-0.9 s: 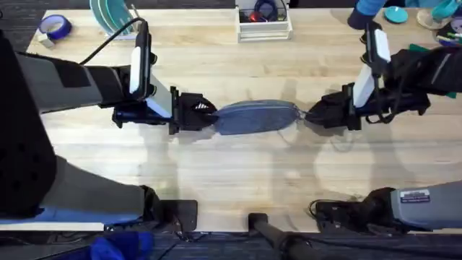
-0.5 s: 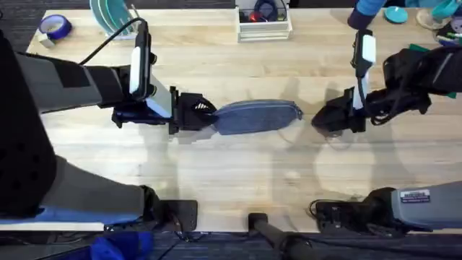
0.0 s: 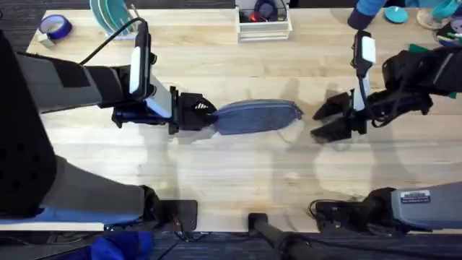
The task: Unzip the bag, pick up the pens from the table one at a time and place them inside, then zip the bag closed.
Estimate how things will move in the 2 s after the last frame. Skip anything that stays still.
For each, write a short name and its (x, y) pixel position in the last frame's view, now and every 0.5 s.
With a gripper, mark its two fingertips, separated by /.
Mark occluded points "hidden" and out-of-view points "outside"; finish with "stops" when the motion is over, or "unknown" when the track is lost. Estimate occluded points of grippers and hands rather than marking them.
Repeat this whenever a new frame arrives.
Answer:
robot's left gripper: (217, 114)/(217, 114) (214, 98)/(217, 130) (212, 99)/(216, 128) (203, 91)/(208, 116) (182, 83)/(197, 106)
robot's right gripper: (313, 129)/(315, 118) (308, 136)/(312, 115) (304, 120)/(310, 112) (310, 115)/(327, 107) (319, 111)/(345, 103)

